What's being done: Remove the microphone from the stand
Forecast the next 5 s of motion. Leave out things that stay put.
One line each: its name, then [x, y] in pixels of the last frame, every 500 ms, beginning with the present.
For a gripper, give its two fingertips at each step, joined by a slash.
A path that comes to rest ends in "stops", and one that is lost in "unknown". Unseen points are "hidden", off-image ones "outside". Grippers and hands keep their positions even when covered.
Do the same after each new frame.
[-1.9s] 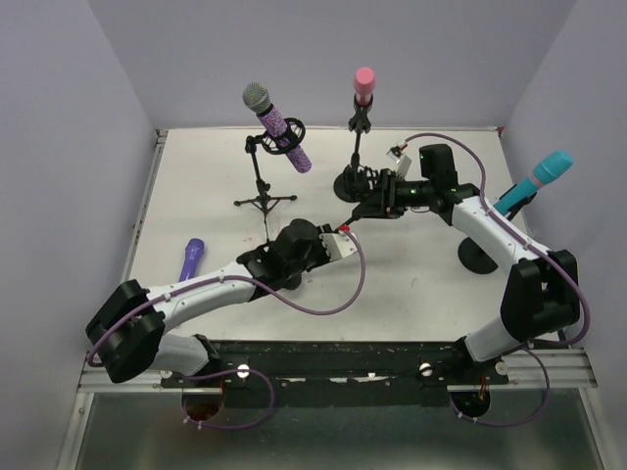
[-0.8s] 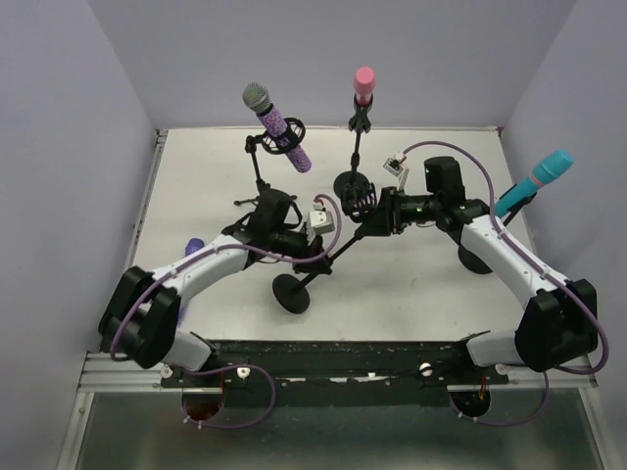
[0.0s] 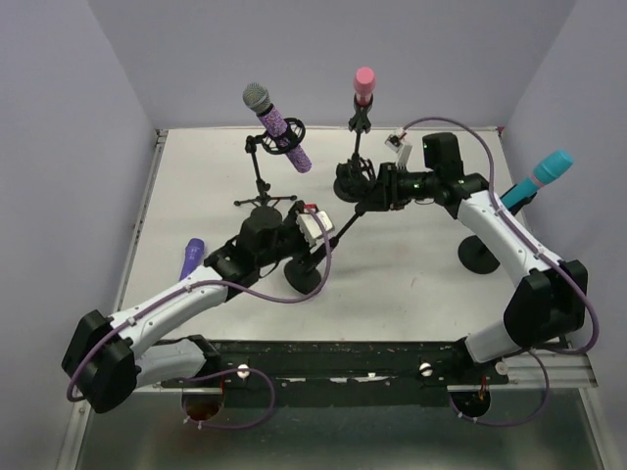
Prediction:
black stand with ring shock mount: [333, 226] [347, 229] [347, 237] [347, 246] [347, 251] [368, 224] [392, 191] [399, 169] stops
robot's left gripper: [318, 223]/[333, 249] [311, 209]/[324, 239] [314, 159]/[329, 188] [334, 203]/[344, 225] [339, 226]/[347, 246] [320, 213]/[332, 243] [308, 212]/[321, 242] [305, 214]/[317, 244] [345, 215]/[350, 247] [455, 200]/[456, 231] [493, 206]/[502, 235]
robot's right gripper: [357, 206]/[363, 205] [355, 213]/[361, 202] [345, 225]/[349, 212] [342, 228]/[346, 215] [350, 249]/[354, 236] [366, 229]/[375, 219] [396, 183]/[407, 177] [401, 163]/[421, 156] [413, 124]/[441, 113] [472, 119]/[513, 110] [504, 121]/[549, 120]

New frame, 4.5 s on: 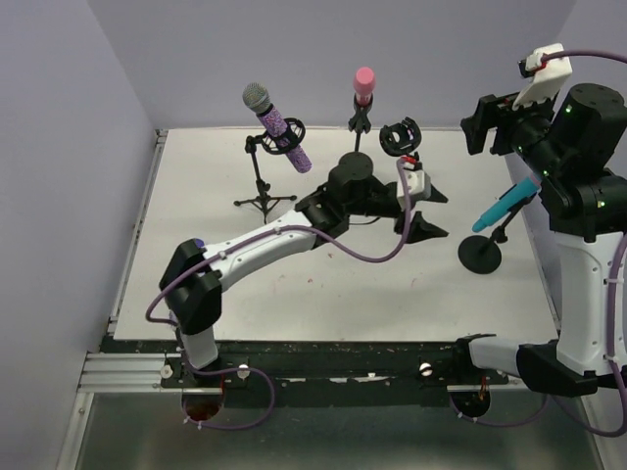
teal microphone: [525, 189] [525, 189] [525, 189] [523, 189] [491, 186] [402, 211] [368, 212] [366, 214] [366, 214] [361, 215] [356, 217]
black stand with clip holder: [497, 233] [497, 233] [497, 233] [495, 234] [462, 237] [381, 249] [365, 252] [364, 252] [364, 253] [360, 255] [355, 258]
robot's left gripper: [447, 201]/[447, 232] [493, 207]/[501, 236] [498, 186]/[510, 215] [496, 210]/[501, 224] [461, 210]/[464, 221] [376, 231]/[378, 243] [357, 232]/[360, 251] [354, 206]/[362, 242] [370, 173]/[383, 210] [381, 195]/[384, 214] [377, 201]/[374, 220]
robot's right gripper: [466, 119]/[506, 109] [504, 121]/[549, 120] [499, 120]/[542, 120] [493, 127]/[534, 127] [473, 130]/[511, 127] [426, 138]/[452, 126] [411, 162]/[430, 149] [410, 196]/[427, 180] [405, 245]/[416, 219] [398, 241]/[405, 215] [370, 242]/[370, 217]

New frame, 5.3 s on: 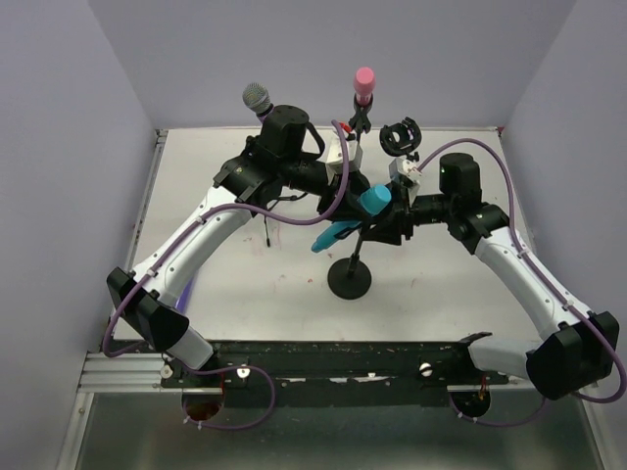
teal microphone: [353, 217] [351, 213] [351, 212] [325, 186] [272, 201] [214, 227] [167, 250] [164, 256] [168, 270] [171, 274] [174, 274]
robot's left gripper: [376, 199]/[373, 218] [376, 193]/[375, 213] [377, 195]/[377, 214] [335, 168]/[339, 188] [281, 148]/[290, 174] [222, 204]/[235, 218] [165, 222]/[182, 228] [158, 236]/[173, 239] [164, 250]/[179, 252] [163, 253]/[184, 255] [163, 253]/[187, 255]
robot's right gripper: [362, 235]/[361, 222] [358, 227]/[358, 221] [357, 226]/[357, 220] [359, 229]/[359, 222] [363, 238]/[366, 216] [373, 231]/[380, 205] [376, 231]/[385, 206] [377, 227]/[387, 204] stops

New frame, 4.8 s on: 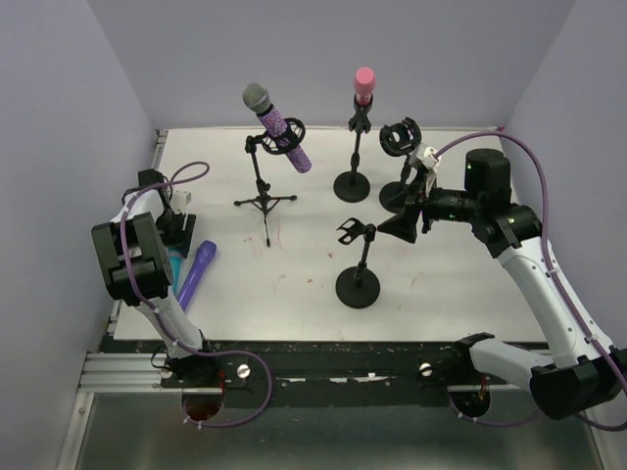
black stand with clip holder: [359, 262] [359, 263] [359, 264] [359, 263] [360, 257] [362, 248] [361, 246] [361, 242] [361, 238] [363, 230] [372, 245]
robot's left gripper: [162, 253]/[186, 255] [154, 236]/[181, 238] [165, 200]/[193, 208] [222, 189]/[249, 217] [287, 232]/[296, 268] [336, 235]/[337, 258] [357, 232]/[356, 252] [356, 246]/[352, 263] [356, 243]/[355, 250] [357, 237]/[357, 237] [365, 251]/[366, 255]
robot's right gripper: [379, 226]/[388, 203] [380, 225]/[387, 200] [367, 236]/[366, 207] [370, 253]/[367, 225] [355, 225]/[355, 222] [368, 207]/[372, 204] [372, 203]/[377, 201] [374, 200]/[379, 198] [374, 199]/[378, 197] [381, 193]/[386, 191] [383, 210]/[387, 205]

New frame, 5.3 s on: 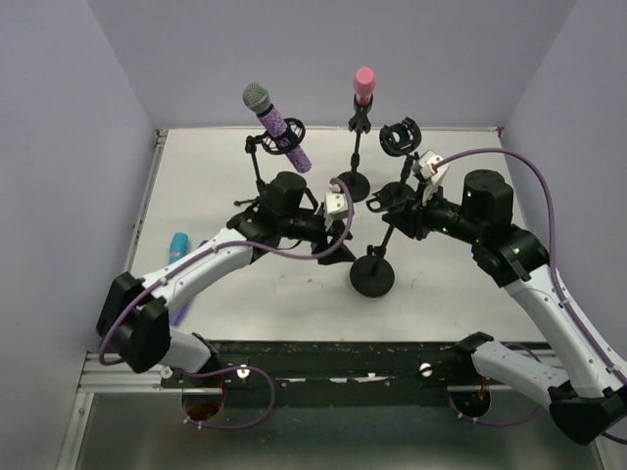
robot's left gripper: [353, 239]/[356, 259] [361, 244]/[354, 264] [366, 248]/[358, 260] [366, 252]/[358, 263] [368, 251]/[364, 256] [368, 254]/[365, 260] [364, 262]/[362, 275] [360, 240]/[357, 259] [360, 254]/[354, 265] [361, 253]/[355, 262] [364, 253]/[360, 261]
robot's right gripper: [385, 213]/[389, 208] [382, 215]/[386, 211] [381, 218]/[385, 214] [379, 217]/[383, 213] [378, 216]/[382, 212] [378, 217]/[382, 213] [377, 218]/[381, 214] [375, 215]/[379, 211] stops

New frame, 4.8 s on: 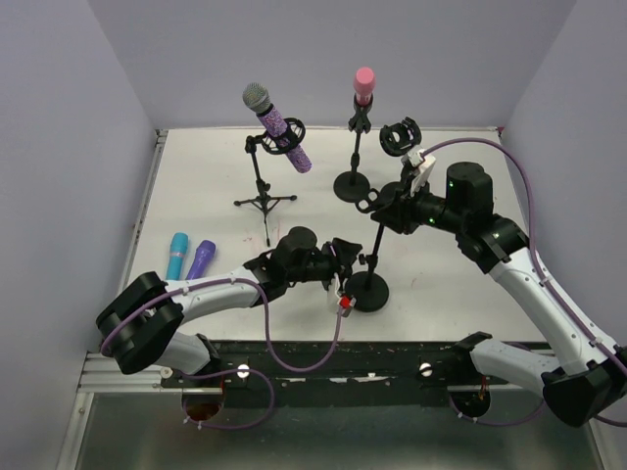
black stand with clip holder: [371, 251] [375, 241] [386, 220] [390, 240] [390, 248] [387, 251] [385, 251] [385, 251] [385, 251] [385, 251] [381, 248]
robot's left gripper: [362, 249]/[357, 259] [362, 256]/[362, 256] [380, 231]/[380, 231] [388, 250]/[388, 250] [369, 241]/[372, 276] [380, 247]/[369, 268] [379, 257]/[370, 270] [379, 255]/[374, 263] [378, 257]/[376, 263] [378, 260]/[377, 270] [379, 244]/[375, 262]
robot's right gripper: [373, 213]/[377, 209] [373, 209]/[377, 206] [386, 187]/[391, 182] [397, 202]/[403, 198] [390, 214]/[394, 210] [386, 218]/[390, 214] [384, 216]/[389, 212] [383, 215]/[387, 211] [382, 215]/[387, 210] [381, 214]/[386, 210] [381, 207]/[386, 204]

